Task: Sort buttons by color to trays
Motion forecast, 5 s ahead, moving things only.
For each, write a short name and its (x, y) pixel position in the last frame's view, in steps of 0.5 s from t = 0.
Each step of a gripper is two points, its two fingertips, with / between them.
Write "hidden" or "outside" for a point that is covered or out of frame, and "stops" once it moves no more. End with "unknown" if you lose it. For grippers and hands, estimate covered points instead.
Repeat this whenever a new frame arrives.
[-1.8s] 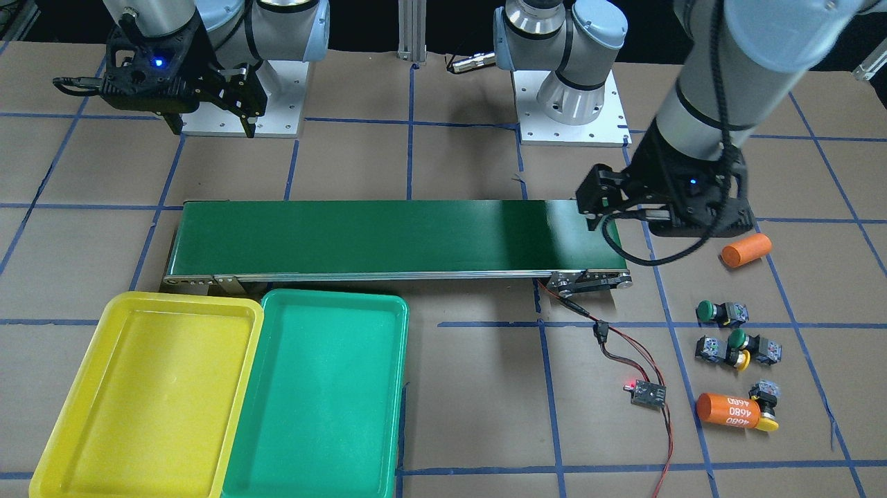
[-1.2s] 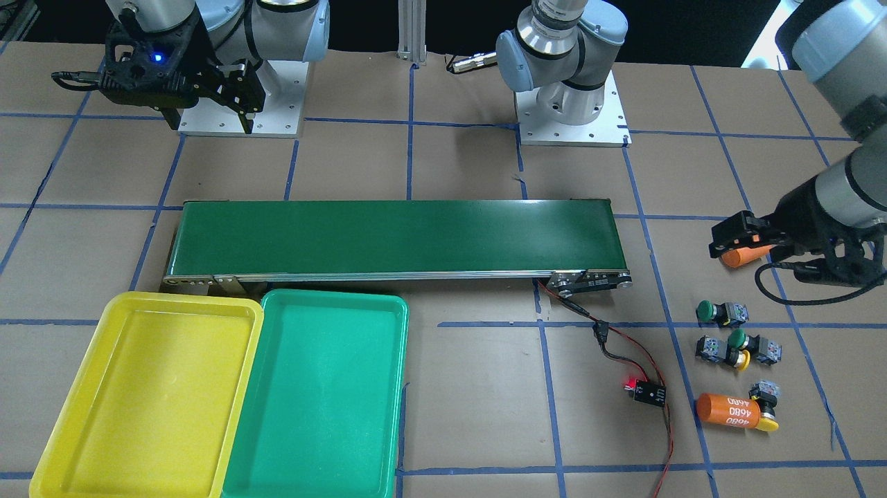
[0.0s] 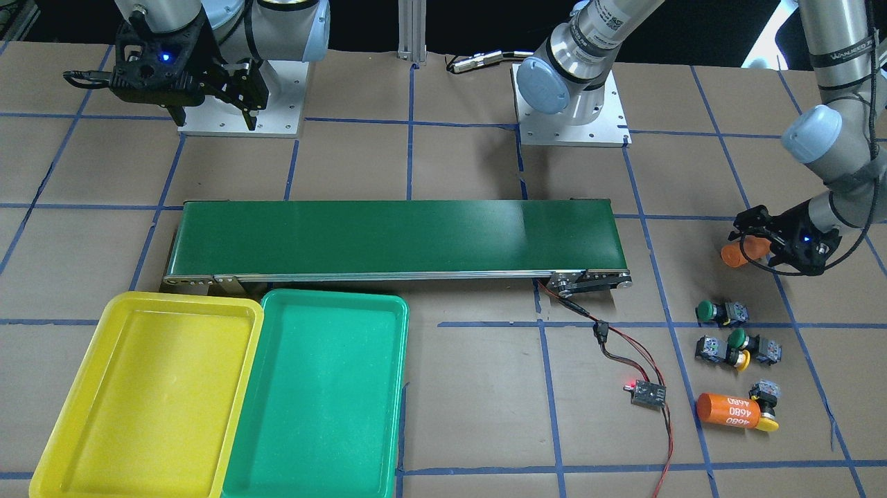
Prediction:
plain orange cylinder: (746, 250) (732, 252) (719, 254) (666, 248) (603, 240) (557, 231) (549, 232) (540, 231) (529, 227) (519, 226) (510, 226)
robot's left gripper: (765, 263)/(730, 239) (749, 258)/(731, 245) (736, 264)/(717, 248) (633, 258)/(623, 242) (575, 244)/(572, 234) (574, 249)/(560, 215) (590, 253)/(571, 214) (669, 272)/(643, 225) (724, 368)/(700, 313) (745, 423)/(725, 367) (733, 432)/(715, 380)

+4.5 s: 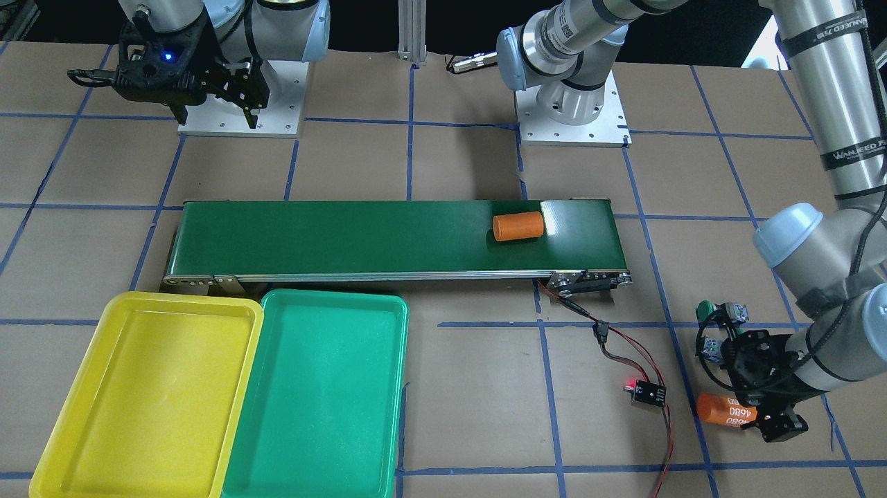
plain orange cylinder: (518, 225) (509, 226) (499, 227) (490, 227) (480, 227) (471, 227) (461, 227) (451, 227) (441, 228) (433, 229) (423, 230)
orange cylinder with white print: (728, 409) (726, 404) (724, 399) (707, 378) (647, 307) (588, 238) (573, 233) (557, 229) (546, 228) (538, 230) (530, 231)
robot's left gripper: (744, 424)/(724, 369) (732, 432)/(714, 381) (719, 424)/(710, 395) (717, 388)/(705, 360) (644, 300)/(632, 275) (591, 250)/(581, 227) (573, 240)/(558, 214) (657, 277)/(617, 240) (777, 336)/(721, 308) (809, 377)/(754, 364) (800, 402)/(749, 395)

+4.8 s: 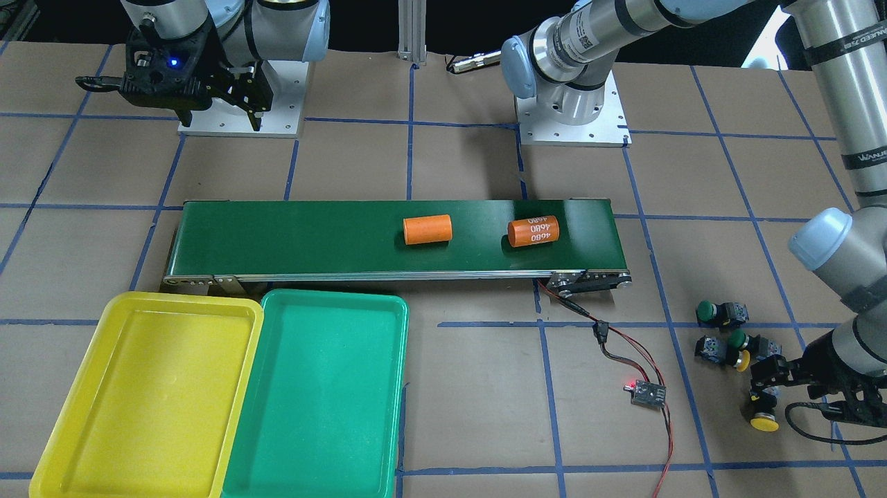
plain orange cylinder: (427, 230) (417, 230) (407, 231) (397, 231) (387, 231) (378, 231) (367, 231) (357, 231) (346, 231) (335, 231) (325, 231)
orange cylinder with white print: (534, 231) (524, 231) (514, 232) (505, 232) (495, 232) (486, 232) (476, 232) (466, 232) (456, 233) (445, 233) (435, 234)
yellow push button: (764, 407) (735, 380) (706, 353) (677, 326) (622, 276) (568, 227) (550, 228) (533, 229) (518, 230) (508, 230) (499, 230)
robot's left gripper: (805, 394)/(753, 387) (783, 403)/(736, 397) (759, 390)/(737, 388) (683, 317)/(660, 316) (605, 224)/(584, 223) (575, 216)/(553, 215) (626, 235)/(575, 230) (722, 310)/(668, 298) (747, 358)/(695, 341) (756, 368)/(705, 345) (748, 366)/(700, 343)

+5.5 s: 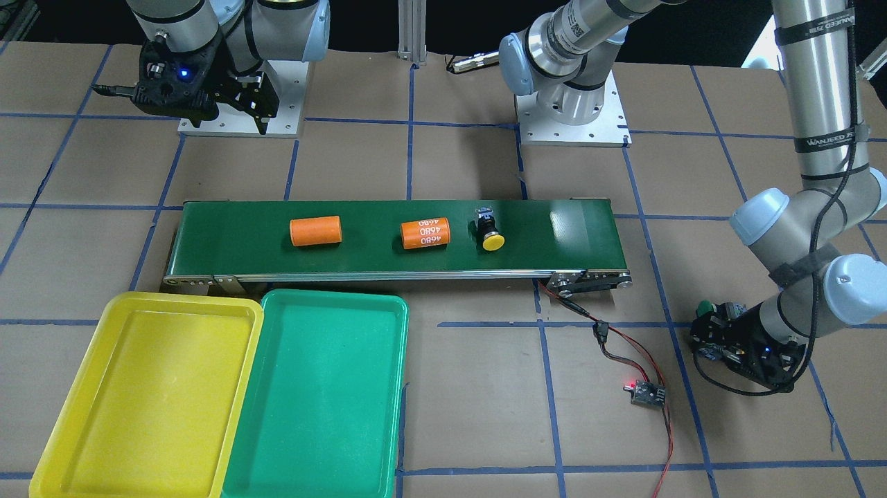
plain orange cylinder: (316, 231) (305, 231) (295, 231) (284, 231) (274, 231) (264, 231) (253, 231) (242, 231) (231, 231) (220, 231) (209, 231)
orange cylinder with white print: (425, 234) (415, 234) (405, 234) (395, 234) (385, 234) (375, 234) (365, 234) (354, 234) (343, 234) (331, 235) (320, 235)
yellow push button: (489, 230) (479, 230) (469, 230) (459, 230) (450, 230) (440, 230) (430, 230) (419, 230) (409, 230) (400, 232) (390, 233)
yellow push button: (723, 353) (677, 300) (630, 248) (597, 226) (579, 234) (561, 241) (550, 241) (539, 241) (528, 241) (517, 241) (507, 242)
robot's left gripper: (735, 364)/(692, 343) (720, 327)/(680, 311) (647, 242)/(609, 238) (596, 227)/(559, 225) (586, 234)/(549, 232) (592, 239)/(547, 237) (649, 263)/(599, 257) (757, 309)/(706, 299) (761, 326)/(716, 315) (743, 323)/(700, 314) (745, 320)/(703, 311)
robot's right gripper: (262, 130)/(203, 124) (260, 131)/(201, 124) (249, 134)/(189, 125) (236, 148)/(175, 139) (237, 155)/(176, 145) (256, 158)/(196, 153) (266, 164)/(204, 163) (262, 167)/(199, 164) (288, 178)/(226, 178) (357, 218)/(300, 218) (402, 225)/(350, 221)

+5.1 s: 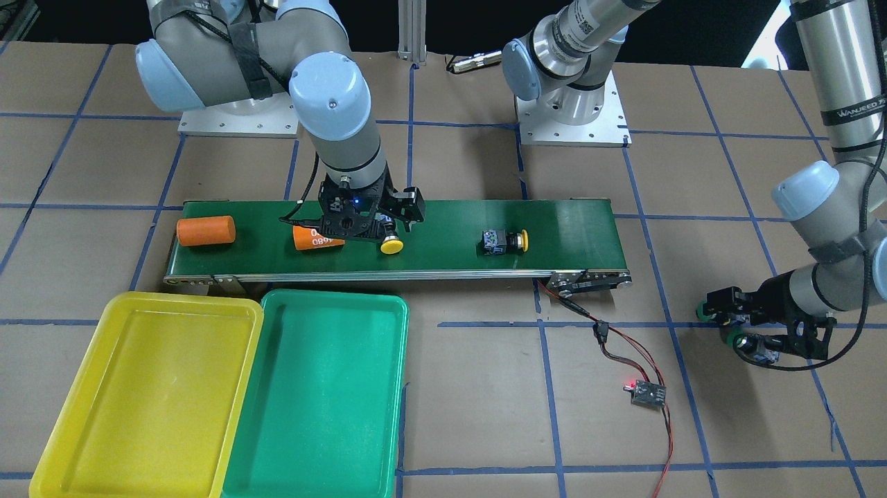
plain orange cylinder: (206, 231) (194, 231) (181, 230) (160, 239) (113, 267) (93, 252) hidden (72, 232) hidden hidden hidden
orange cylinder with white print: (317, 235) (306, 235) (295, 235) (284, 235) (273, 235) (261, 235) (250, 235) (240, 235) (229, 235) (218, 235) (207, 235)
yellow push button: (388, 234) hidden hidden hidden (326, 249) (177, 320) (123, 377) (145, 385) (157, 387) stops
yellow push button: (504, 242) (494, 242) (483, 242) (473, 242) (463, 242) (451, 242) (440, 242) (430, 242) (419, 243) (408, 243) (398, 243)
green push button: (722, 313) (723, 311) (723, 310) (707, 295) (637, 244) (561, 227) (547, 237) (538, 237) (528, 237) (518, 237) (507, 237)
robot's left gripper: (747, 319)/(704, 310) (750, 313)/(706, 305) (738, 313)/(698, 305) (732, 297)/(697, 292) (645, 234)/(608, 234) (576, 224)/(539, 226) (596, 231)/(548, 232) (708, 279)/(657, 270) (783, 355)/(731, 325) (787, 379)/(741, 344) (777, 369)/(733, 337)
robot's right gripper: (406, 225)/(354, 221) (399, 228)/(349, 223) (389, 233)/(340, 226) (373, 231)/(351, 228) (348, 239)/(329, 236) (198, 317)/(177, 312) (131, 371)/(109, 367) (153, 363)/(95, 353) (164, 308)/(103, 297) (242, 243)/(186, 222) (279, 234)/(235, 204)

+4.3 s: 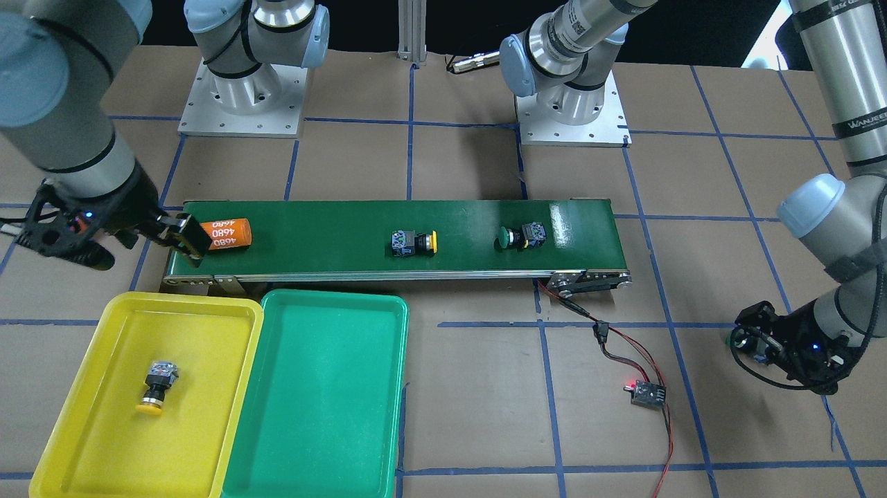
orange cylinder with white print: (223, 235) (212, 235) (200, 235) (189, 235) (178, 234) (148, 249) (121, 265) (105, 274) (105, 274) hidden hidden
yellow push button: (413, 243) (403, 243) (393, 243) (383, 243) (373, 243) (363, 243) (353, 240) (337, 243) (298, 267) (224, 320) (179, 360)
green push button: (523, 237) (512, 237) (501, 237) (491, 237) (481, 237) (472, 238) (463, 238) (453, 238) (442, 238) (433, 238) (423, 238)
green push button: (754, 346) (754, 346) (754, 346) hidden hidden hidden hidden (554, 229) (546, 235) (536, 235) (526, 235)
robot's left gripper: (786, 373)/(738, 338) (780, 374)/(735, 341) (775, 364)/(732, 335) (771, 359)/(730, 334) (755, 330)/(719, 312) (663, 264)/(623, 262) (586, 222)/(548, 226) (567, 225)/(530, 227) (587, 231)/(538, 233) (630, 175)/(569, 176) (644, 165)/(581, 166)
robot's right gripper: (199, 261)/(139, 244) (265, 236)/(214, 211) (296, 240)/(261, 203) (328, 263)/(304, 224) (343, 260)/(324, 221) (345, 256)/(327, 216) (345, 257)/(329, 219) (340, 251)/(331, 233) (277, 279)/(265, 261) (187, 342)/(171, 326) (175, 374)/(157, 357)

